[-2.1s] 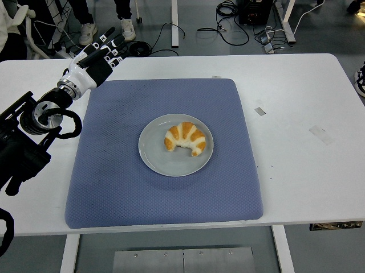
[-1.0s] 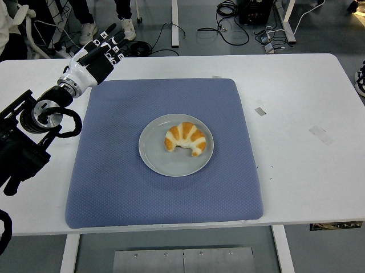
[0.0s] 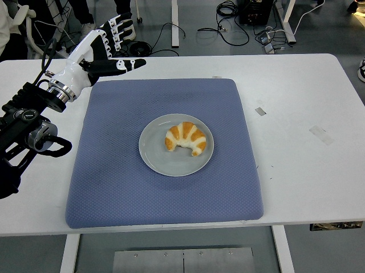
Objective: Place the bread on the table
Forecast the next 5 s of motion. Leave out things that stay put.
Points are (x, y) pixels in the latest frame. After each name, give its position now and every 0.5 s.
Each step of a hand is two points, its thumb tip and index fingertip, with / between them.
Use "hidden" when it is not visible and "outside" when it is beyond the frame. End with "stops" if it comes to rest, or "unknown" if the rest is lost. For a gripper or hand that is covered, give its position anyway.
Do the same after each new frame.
golden croissant: (185, 138) (185, 138) (185, 138) (185, 138) (185, 138) (185, 138) (185, 138) (185, 138) (185, 138) (183, 142) (175, 130)
left black-and-white robot hand: (145, 62)/(131, 14) (157, 82)/(151, 31) (159, 97)/(163, 46) (160, 117)/(174, 68) (164, 135)/(186, 89) (163, 151)/(189, 108) (168, 155)/(195, 115) (174, 156)/(201, 117) (178, 157)/(203, 123) (180, 156)/(200, 133) (174, 140)/(191, 123)

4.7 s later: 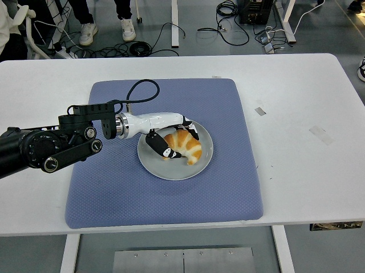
golden croissant: (182, 146) (170, 120) (148, 105) (120, 107) (110, 109) (113, 109) (117, 108) (120, 108) stops
left black-and-white robot hand: (181, 156)/(198, 139) (169, 130)/(186, 113) (148, 115)/(163, 98) (121, 116)/(135, 98) (111, 119)/(124, 101) (114, 118)/(126, 100) (119, 117)/(130, 99) (121, 117)/(132, 99) (122, 118)/(134, 93) (123, 119)/(136, 82) (126, 99)/(132, 56)

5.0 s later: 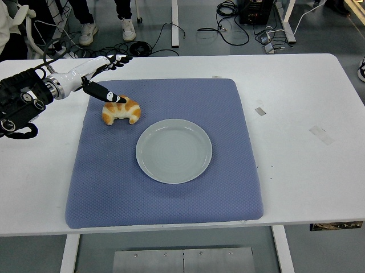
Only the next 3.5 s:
left black-and-white robot hand: (126, 101)/(132, 57) (130, 79)/(124, 35) (121, 59)/(105, 29) (114, 47)/(93, 28) (111, 42)/(89, 26) (109, 40)/(86, 23) (111, 40)/(87, 22) (111, 43)/(88, 25)

